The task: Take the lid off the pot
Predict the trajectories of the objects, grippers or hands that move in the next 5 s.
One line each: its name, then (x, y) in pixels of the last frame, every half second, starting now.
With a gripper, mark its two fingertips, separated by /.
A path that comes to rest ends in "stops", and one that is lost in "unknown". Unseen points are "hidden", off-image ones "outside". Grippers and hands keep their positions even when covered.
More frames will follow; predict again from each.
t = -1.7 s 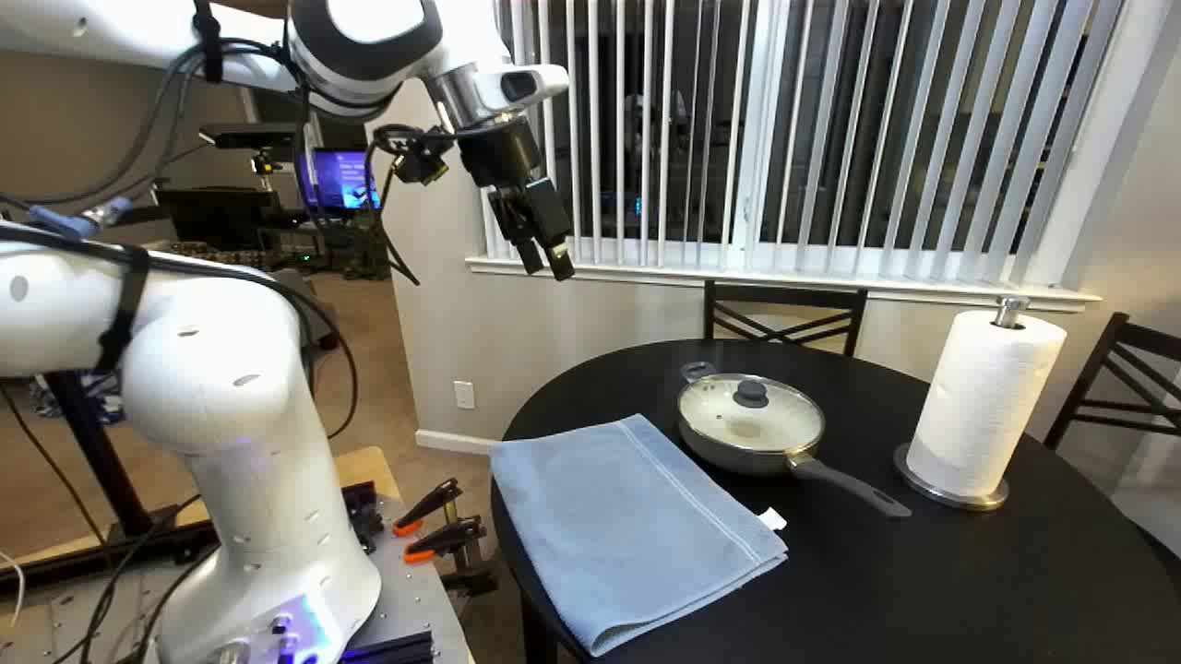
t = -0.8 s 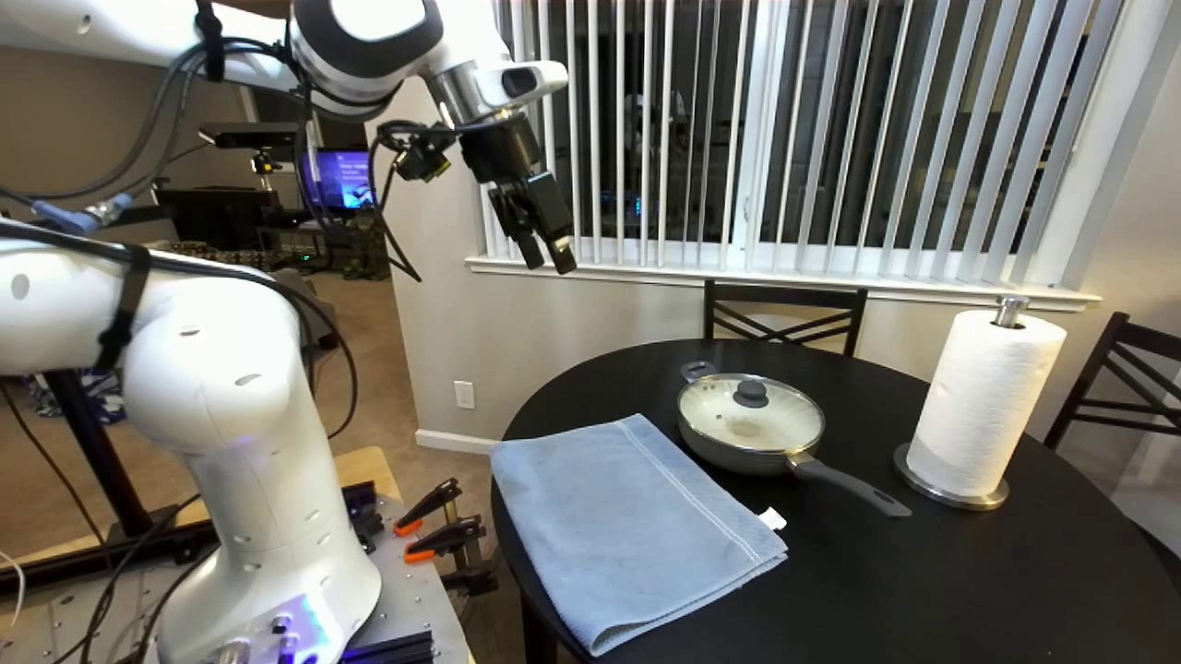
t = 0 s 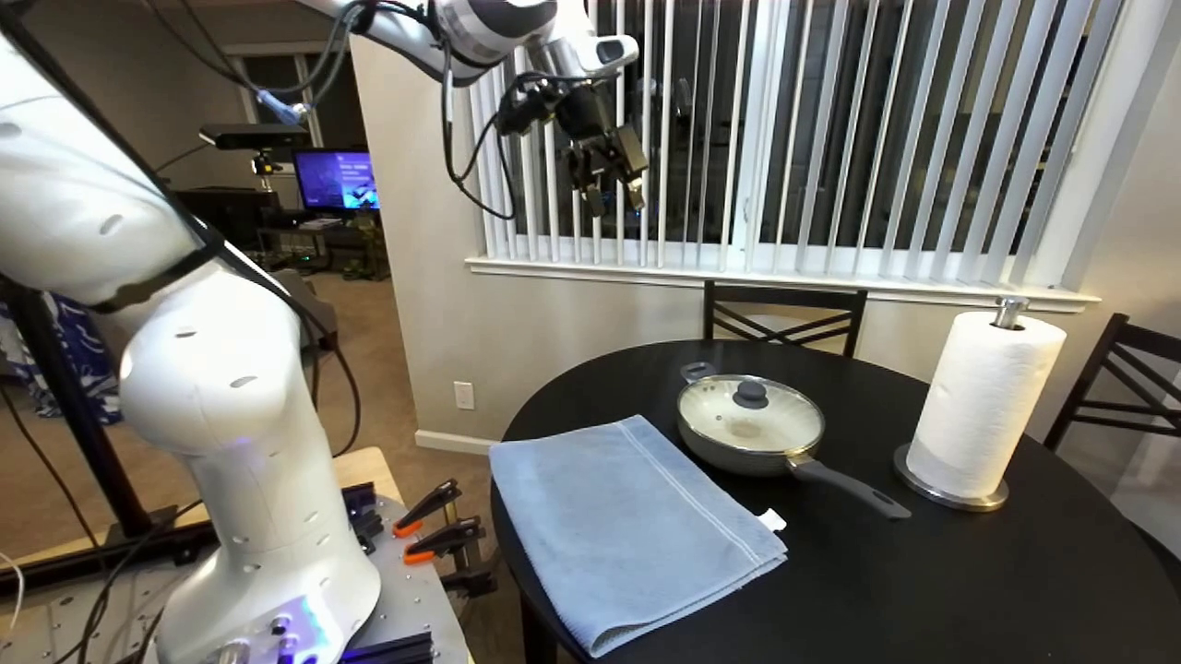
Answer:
gripper: (640, 209)/(604, 215) (692, 251)/(658, 245) (699, 255)/(665, 248) (709, 287)/(675, 282) (720, 358)/(690, 341) (759, 380)/(731, 357) (758, 390)/(731, 368) (766, 398)/(739, 376) (768, 397)/(741, 376) stops

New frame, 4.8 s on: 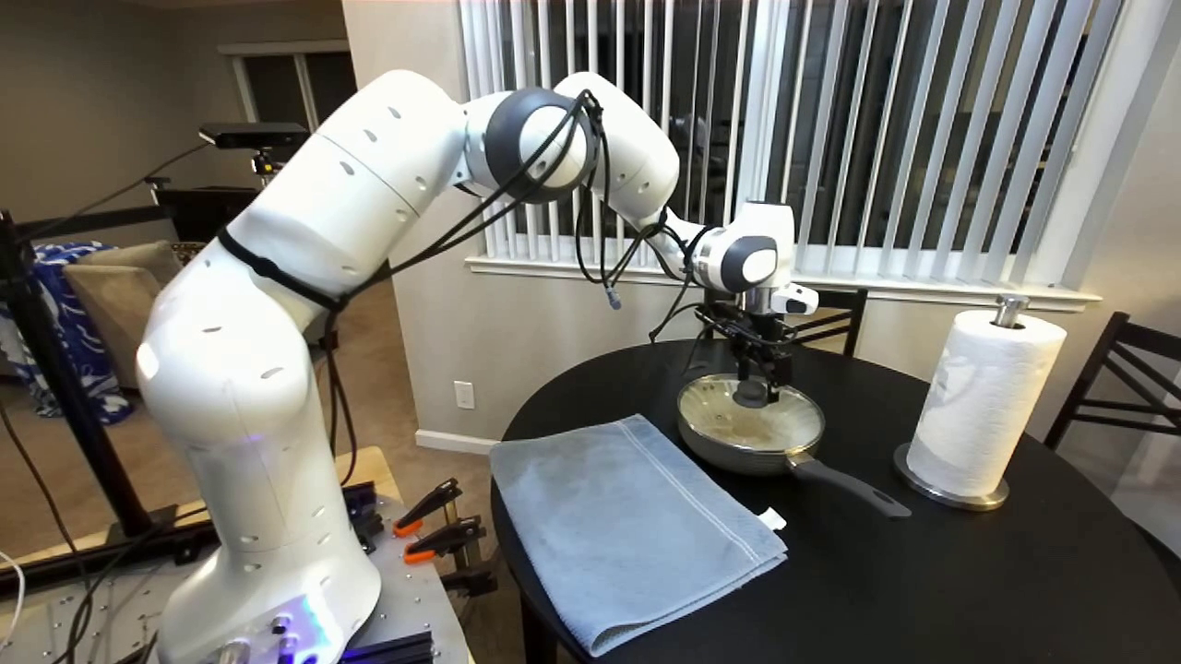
glass pot lid: (751, 411) (751, 411) (751, 411) (751, 411) (751, 411) (751, 411) (753, 406) (758, 396) (762, 386) (764, 374) (748, 379)
gripper: (772, 402)/(745, 382) (775, 400)/(749, 381) (778, 397)/(751, 377) (775, 403)/(749, 383) (770, 405)/(745, 386) (770, 404)/(745, 384) (767, 404)/(748, 389) (764, 402)/(749, 389) (771, 384)/(755, 372) (777, 360)/(762, 348) (760, 365)/(745, 353)

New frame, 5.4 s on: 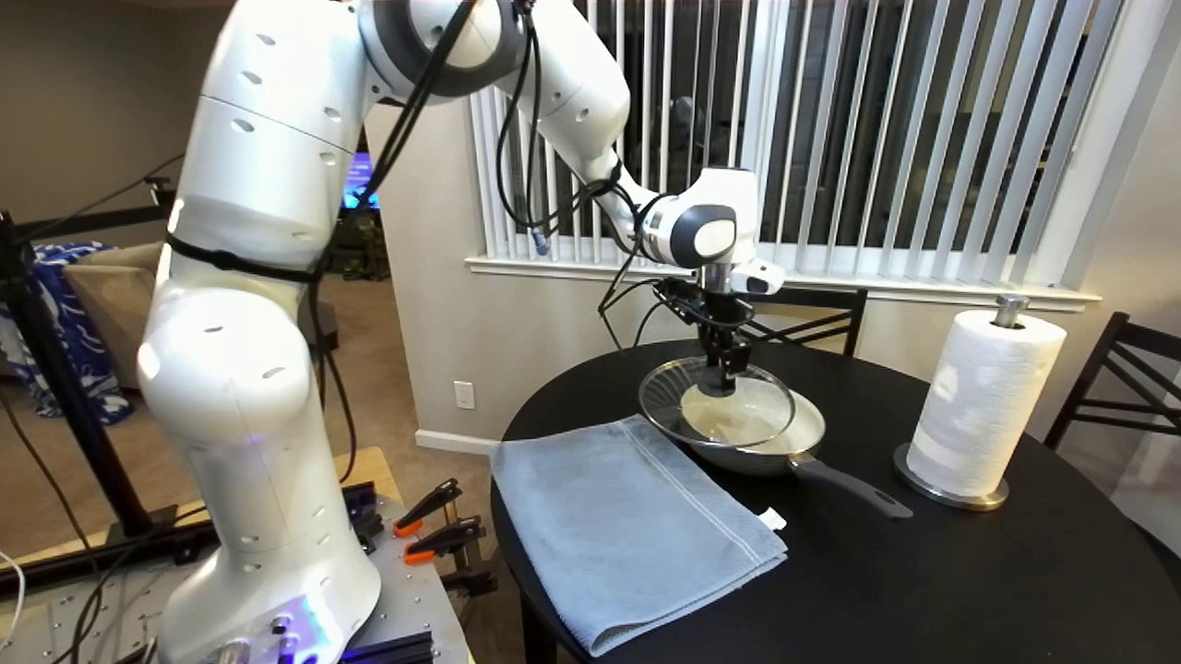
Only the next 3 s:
glass pot lid: (716, 400) (681, 428) (660, 453) (654, 480) (655, 502) (653, 510) (651, 516)
gripper: (730, 387)/(716, 373) (694, 415)/(680, 401) (671, 439)/(657, 424) (665, 465)/(652, 447) (666, 491)/(653, 472) (671, 498)/(653, 473) (700, 466)/(676, 438)

